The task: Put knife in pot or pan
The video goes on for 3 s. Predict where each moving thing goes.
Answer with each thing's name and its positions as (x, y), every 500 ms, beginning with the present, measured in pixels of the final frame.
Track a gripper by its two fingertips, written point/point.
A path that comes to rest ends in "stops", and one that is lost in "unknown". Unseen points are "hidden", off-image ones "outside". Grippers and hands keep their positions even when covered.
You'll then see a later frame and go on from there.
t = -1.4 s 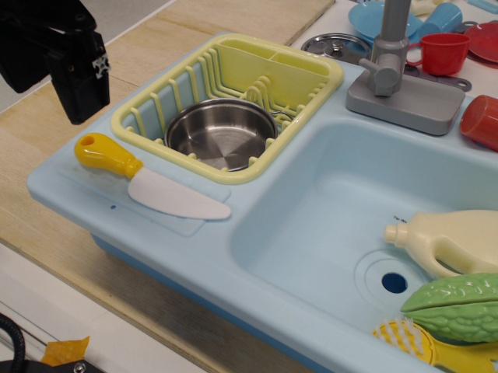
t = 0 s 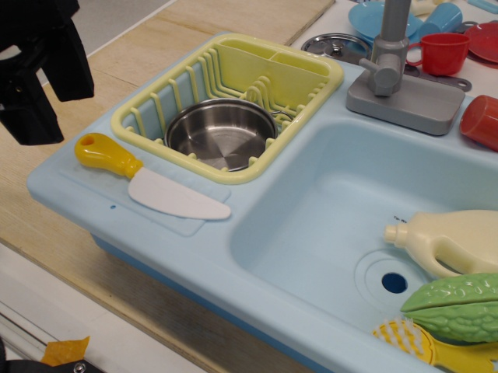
yellow-handled toy knife: (151, 180) (151, 180) (152, 179) (152, 178) (159, 156) (168, 128) (173, 111)
black robot gripper: (43, 141)/(76, 98) (55, 152)/(85, 109) (67, 163)/(93, 120) (79, 173)/(102, 131) (89, 148)/(110, 110) (100, 114)/(117, 81) (106, 93)/(122, 64)

